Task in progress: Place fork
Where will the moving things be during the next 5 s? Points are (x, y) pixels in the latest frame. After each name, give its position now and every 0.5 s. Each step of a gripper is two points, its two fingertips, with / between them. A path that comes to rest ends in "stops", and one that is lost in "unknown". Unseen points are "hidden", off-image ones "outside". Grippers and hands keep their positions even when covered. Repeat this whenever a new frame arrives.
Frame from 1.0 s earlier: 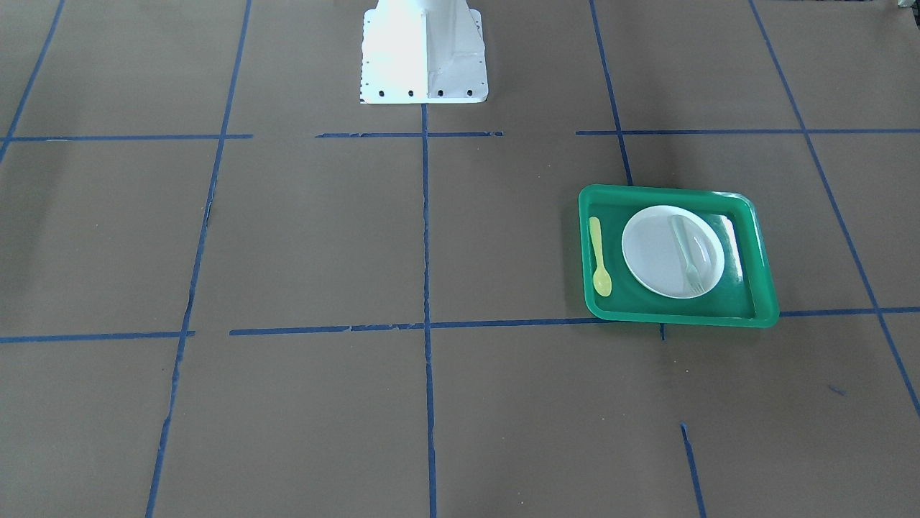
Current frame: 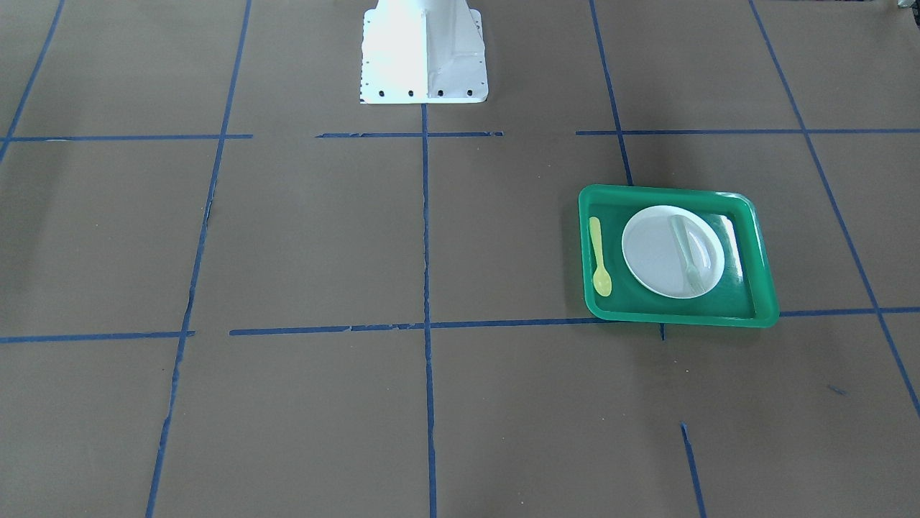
pale translucent plastic fork: (687, 250) (687, 250) (687, 250) (687, 250) (687, 250) (687, 250) (691, 250) (700, 249) (709, 249) (736, 250) (735, 253)
robot's left gripper: outside (860, 208)/(806, 204) (791, 232)/(740, 226) (730, 245)/(682, 244) (710, 254)/(664, 253) (702, 255)/(663, 255) (686, 257)/(673, 257) (680, 250)/(672, 250) (708, 250)/(700, 249) (736, 251)/(728, 250) (740, 250)/(732, 249)

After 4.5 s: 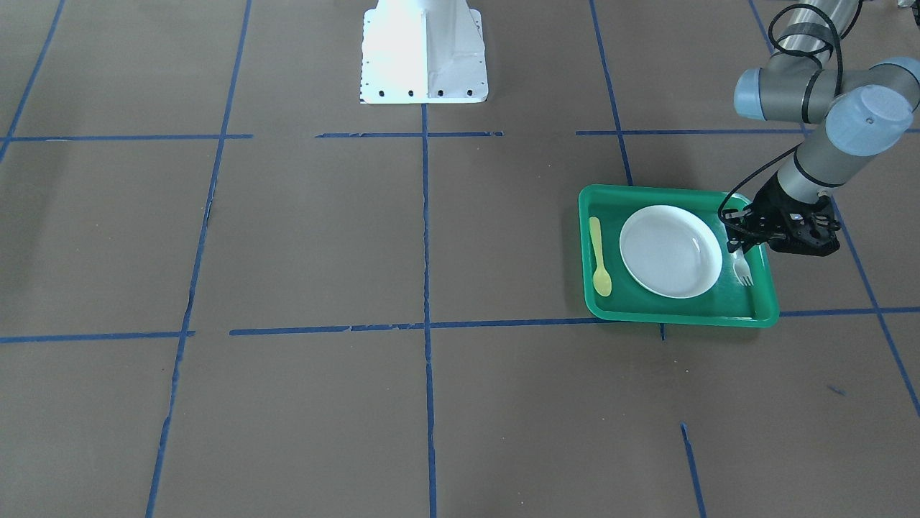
robot's left gripper: (736, 251)/(728, 250) (740, 250)/(732, 249) (745, 250)/(732, 249) (786, 252)/(739, 247) (900, 246)/(837, 232) outside outside outside stops

